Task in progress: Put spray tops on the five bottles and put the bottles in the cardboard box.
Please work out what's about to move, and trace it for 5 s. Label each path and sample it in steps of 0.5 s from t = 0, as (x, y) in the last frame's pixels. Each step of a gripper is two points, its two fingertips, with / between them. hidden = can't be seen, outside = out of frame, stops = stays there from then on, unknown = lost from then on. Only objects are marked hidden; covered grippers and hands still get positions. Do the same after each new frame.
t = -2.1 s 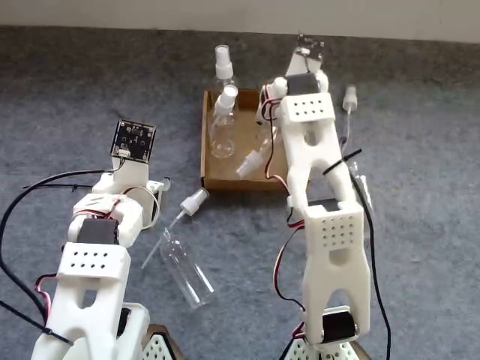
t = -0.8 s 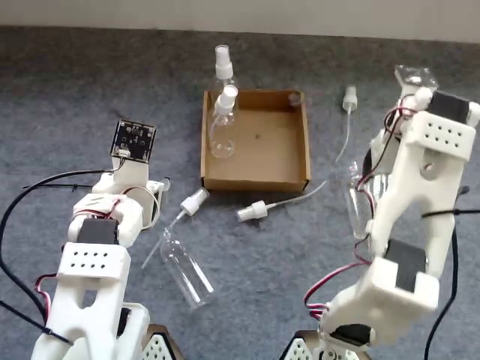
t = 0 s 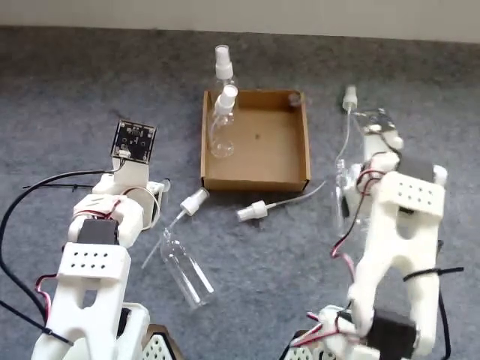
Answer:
clear plastic bottle: (366, 225) (286, 250) (280, 252) stops
clear plastic bottle: (345, 200) (358, 200) (360, 200) hidden hidden (360, 210) stops
right gripper: (349, 215)/(380, 214) (286, 262)/(298, 235) (288, 243)/(308, 218) (323, 207)/(356, 194) (334, 197)/(368, 189) (339, 194)/(372, 189) (345, 149)/(374, 146) (340, 126)/(368, 124) (330, 122)/(358, 119) (343, 124)/(369, 123) (363, 114)/(386, 114)

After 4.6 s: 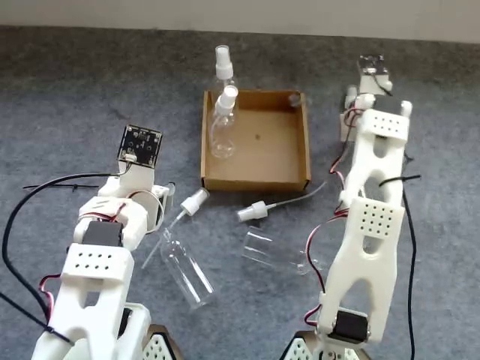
white spray top with tube: (349, 114) (349, 114) (349, 114) (349, 114) hidden hidden hidden hidden hidden hidden (353, 199)
left gripper: (145, 197)/(156, 199) (145, 197)/(156, 199) (145, 197)/(156, 199) (146, 199)/(157, 201) (140, 203)/(150, 204) (132, 207)/(142, 208) (128, 208)/(139, 209) (128, 208)/(139, 209) (118, 205)/(129, 206) (101, 201)/(112, 203) (84, 196)/(95, 199)
right gripper: (347, 125)/(372, 124) (367, 112)/(389, 112) (355, 108)/(377, 109) (350, 107)/(370, 108) (348, 106)/(365, 107) (344, 105)/(358, 106) (345, 105)/(358, 106) (350, 105)/(363, 106) (351, 120)/(364, 120) (350, 146)/(364, 144) (349, 171)/(363, 168)

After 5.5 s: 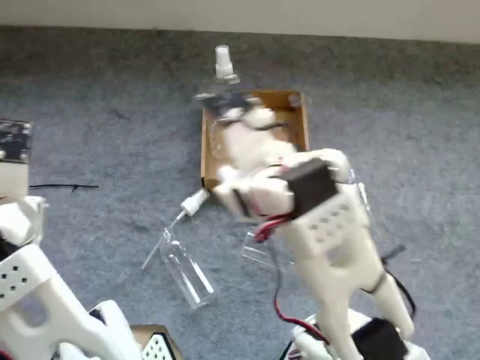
clear plastic bottle: (186, 270) (186, 270) (186, 270) (186, 270) (186, 270) (186, 270) (186, 270) (186, 270) (186, 270) (184, 271) (176, 278)
left gripper: (19, 211)/(29, 211) outside outside outside (51, 220)/(62, 219) (94, 203)/(110, 200) (103, 197)/(131, 191) (112, 194)/(143, 185) (119, 194)/(151, 184) (127, 198)/(152, 190) (137, 197)/(154, 193)
right gripper: (237, 193)/(248, 184) (142, 211)/(151, 201) (133, 202)/(146, 191) (176, 185)/(190, 173) (255, 184)/(271, 174) (344, 204)/(365, 194) (355, 211)/(381, 202) (347, 212)/(375, 204) (342, 214)/(371, 205) stops

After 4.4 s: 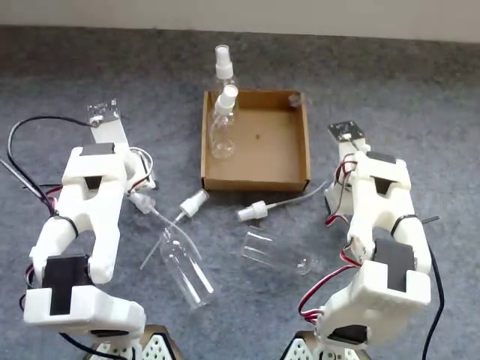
white spray top with tube: (155, 214) (157, 218) (158, 210) (144, 145) (129, 105) (128, 108) (128, 108) (132, 109) (133, 110) (133, 110) (139, 112)
clear plastic bottle: hidden hidden hidden hidden hidden (393, 206) (391, 203) (389, 202) (385, 209) (389, 215) (401, 206)
clear plastic bottle: (186, 270) (178, 277) stops
left gripper: (125, 198)/(151, 189) (135, 198)/(154, 192) (142, 187)/(156, 184) (127, 120)/(140, 117) (110, 79)/(124, 75) (109, 81)/(123, 77) (109, 81)/(123, 77) (114, 82)/(127, 78) (115, 83)/(129, 79) (115, 83)/(129, 79) (124, 84)/(137, 80)
right gripper: (343, 213)/(371, 205) (343, 213)/(371, 205) (343, 213)/(371, 205) (344, 213)/(371, 205) (349, 205)/(377, 200) (384, 194)/(410, 196) (386, 184)/(411, 192) (385, 182)/(409, 194) (387, 189)/(411, 202) (391, 195)/(417, 211) (391, 187)/(419, 200)

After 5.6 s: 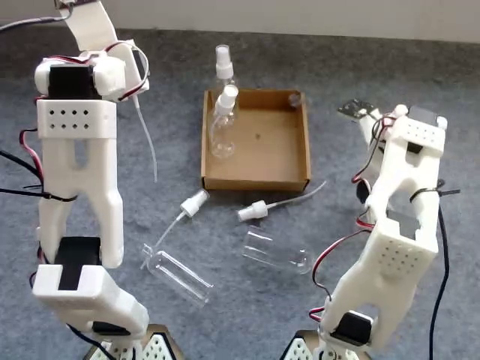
white spray top with tube: (139, 113) (139, 115) (139, 116) (139, 117) (139, 117) (139, 117) (138, 118) (138, 113) (170, 90) (237, 78) (271, 97)
clear plastic bottle: hidden hidden hidden hidden hidden hidden hidden (355, 198) (279, 193) (260, 213) (257, 214)
left gripper: (124, 85)/(137, 81) (124, 86)/(138, 82) (124, 87)/(138, 83) (125, 88)/(138, 84) (125, 88)/(138, 84) (125, 88)/(138, 84) (123, 87)/(136, 84) (123, 74)/(139, 72) (155, 39)/(181, 42) (227, 29)/(258, 34) (268, 47)/(295, 57)
right gripper: (366, 203)/(399, 196) (365, 208)/(399, 201) (365, 213)/(398, 205) (369, 220)/(401, 211) (365, 230)/(395, 220) (359, 230)/(389, 219) (363, 208)/(393, 199) (328, 177)/(361, 169) (259, 177)/(294, 164) (239, 207)/(272, 187) (234, 210)/(268, 188)

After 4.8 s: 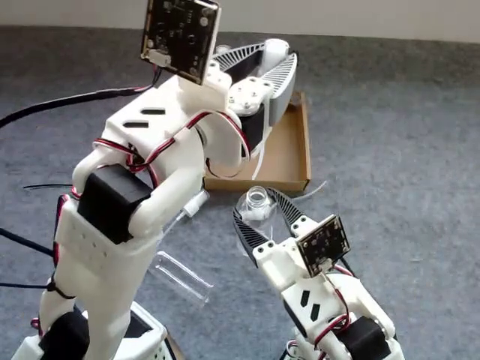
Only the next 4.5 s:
white spray top with tube: (270, 94) (271, 103) (277, 119) (277, 133) (260, 192) (256, 197) (256, 195) (256, 194) (260, 193) (265, 192)
left gripper: (267, 43)/(295, 53) (269, 52)/(295, 61) (277, 69)/(306, 80) (277, 85)/(303, 96) (256, 164)/(276, 174) (243, 172)/(275, 195) (234, 155)/(269, 181) (225, 137)/(259, 162) (227, 140)/(259, 164) (228, 143)/(259, 166)
right gripper: (235, 210)/(268, 188) (234, 209)/(268, 188) (234, 211)/(268, 188) (234, 211)/(268, 188) (233, 213)/(267, 191) (233, 215)/(268, 193) (233, 213)/(269, 192) (233, 211)/(269, 191) (238, 207)/(274, 188) (244, 203)/(280, 186)

